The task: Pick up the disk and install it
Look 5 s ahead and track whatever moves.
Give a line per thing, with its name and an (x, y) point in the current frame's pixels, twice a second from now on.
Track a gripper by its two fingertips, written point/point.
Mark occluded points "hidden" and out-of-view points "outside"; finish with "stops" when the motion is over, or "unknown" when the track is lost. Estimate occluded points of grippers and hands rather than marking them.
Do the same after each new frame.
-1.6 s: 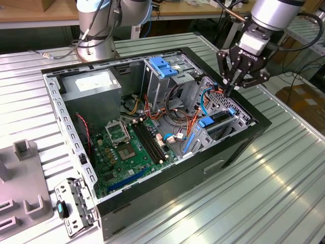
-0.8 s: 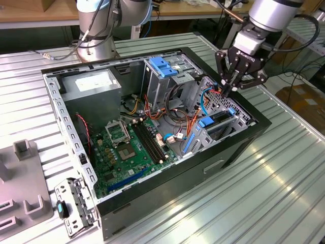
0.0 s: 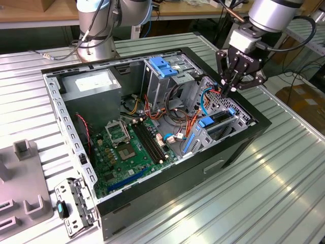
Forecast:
multicolored power cable with black connector: (216, 93) (215, 93) (215, 93) (215, 94) (216, 95) (216, 96) (217, 98) (217, 99) (216, 100) (216, 101) (215, 103)
gripper: (224, 92)/(226, 94) (223, 93)/(225, 94) (223, 93)/(225, 95) (224, 94)/(226, 96) (224, 96)/(226, 97) (223, 96)/(225, 98) (225, 99)/(227, 101) (227, 101)/(229, 103) (225, 103)/(227, 105) stops

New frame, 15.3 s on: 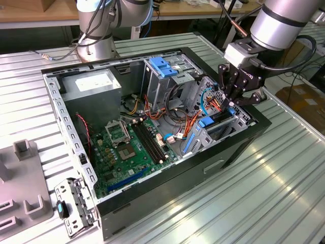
gripper: (225, 107)/(225, 107) (227, 104)/(227, 104) (229, 99)/(230, 100) (230, 97)/(230, 97) (229, 96)/(229, 96) (229, 92)/(230, 92) (227, 92)/(227, 92) (223, 90)/(223, 90) (218, 85)/(219, 85) (216, 83)/(217, 83) (216, 82)/(216, 82)

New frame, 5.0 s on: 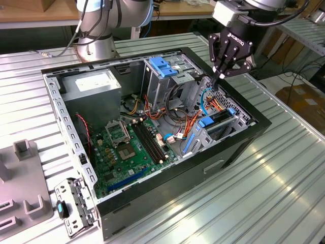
gripper: (216, 82)/(216, 82) (214, 81)/(216, 83) (214, 82)/(216, 84) (213, 82)/(217, 86) (212, 83)/(216, 86) (212, 84)/(217, 88) (215, 88)/(215, 88) (214, 89)/(217, 91) (213, 90)/(217, 93) (213, 92)/(216, 94) (214, 93)/(216, 94)

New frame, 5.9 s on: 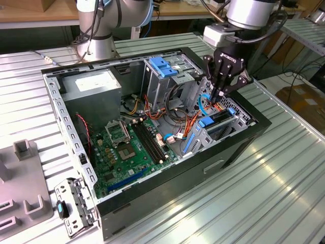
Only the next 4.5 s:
gripper: (215, 99)/(217, 100) (216, 102)/(218, 104) (218, 105)/(220, 107) (218, 106)/(220, 107) stops

